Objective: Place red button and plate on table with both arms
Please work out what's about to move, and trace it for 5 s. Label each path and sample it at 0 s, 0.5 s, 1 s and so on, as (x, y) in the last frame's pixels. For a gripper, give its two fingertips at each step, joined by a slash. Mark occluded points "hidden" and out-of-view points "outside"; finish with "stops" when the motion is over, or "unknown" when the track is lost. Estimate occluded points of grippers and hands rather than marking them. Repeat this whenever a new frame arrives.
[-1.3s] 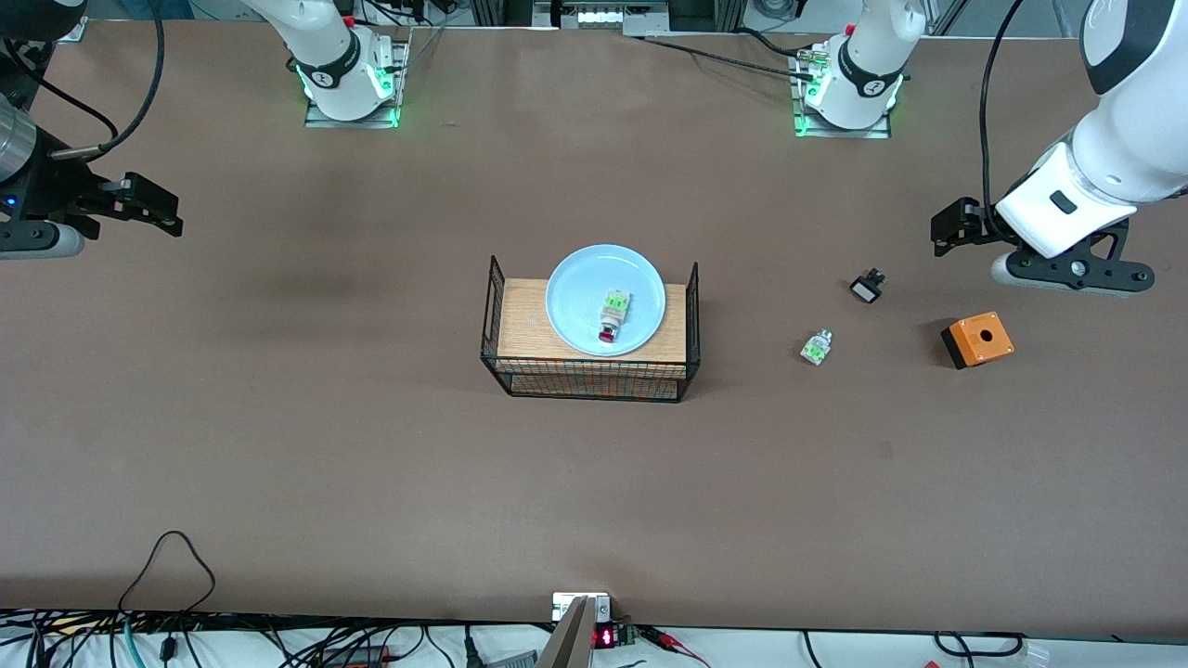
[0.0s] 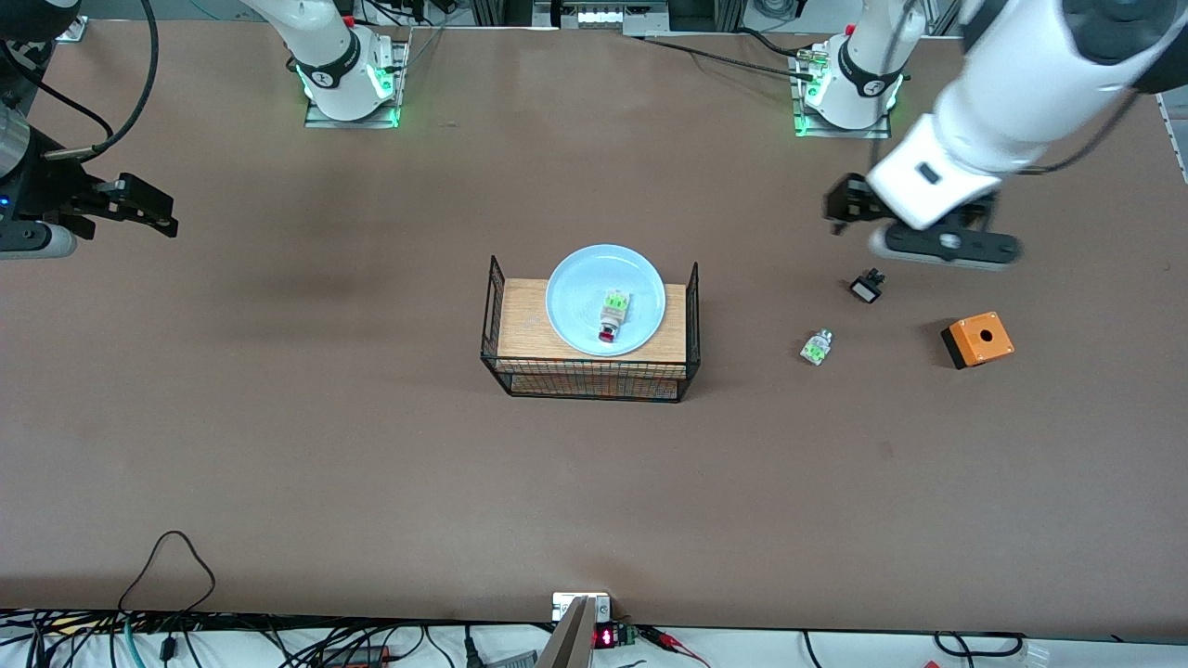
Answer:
red button with white and green body: (613, 315) (613, 315) (613, 315) (613, 315) (613, 315) (613, 315) (660, 299) (803, 330) hidden hidden (887, 392)
robot's left gripper: (835, 228)/(907, 236) (720, 249)/(784, 257) (641, 285)/(700, 294) (606, 295)/(662, 308) (589, 302)/(643, 316) (593, 303)/(621, 310) (626, 288)/(653, 294) (794, 307)/(823, 311) (891, 352)/(917, 361) (888, 382)/(910, 390) (872, 379)/(909, 394)
robot's right gripper: (95, 232)/(170, 230) (94, 232)/(170, 230) (93, 232)/(169, 231) (91, 236)/(167, 234) (89, 236)/(165, 235) (87, 236)/(163, 235) (96, 240)/(171, 239) (268, 205)/(331, 224) (420, 206)/(477, 233) (519, 214)/(566, 248) (528, 236)/(570, 270)

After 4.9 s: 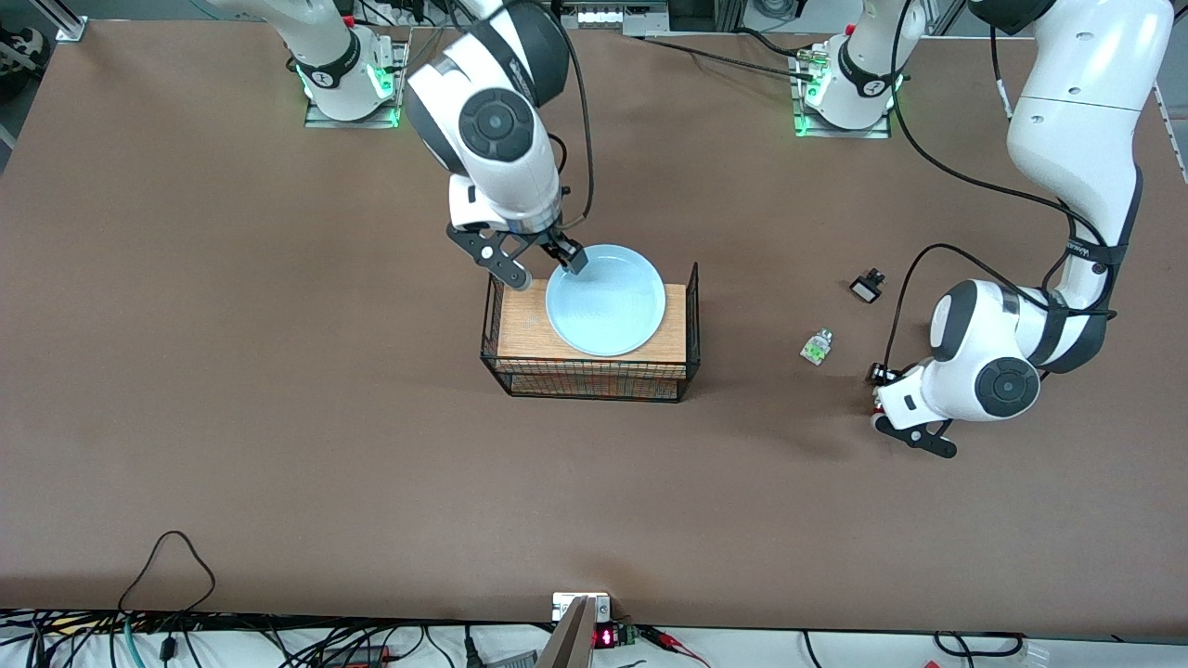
light blue plate: (605, 299) (605, 299) (609, 302) (585, 302) (524, 298) (462, 293) (386, 310) (340, 321) stops
robot's left gripper: (875, 381)/(904, 392) (876, 374)/(927, 393) (933, 350)/(997, 369) (959, 308)/(1033, 326) (1011, 257)/(1087, 262) (1007, 241)/(1080, 247) (1002, 240)/(1076, 245) (988, 238)/(1062, 244) (991, 247)/(1066, 253) stops
robot's right gripper: (523, 231)/(567, 266) (549, 257)/(588, 288) (565, 273)/(575, 281) (572, 271)/(574, 272) (543, 230)/(544, 231) (407, 261)/(408, 262) (298, 297)/(299, 297) (277, 320)/(278, 320) (279, 315)/(285, 315) (229, 319)/(272, 318) (183, 297)/(246, 295)

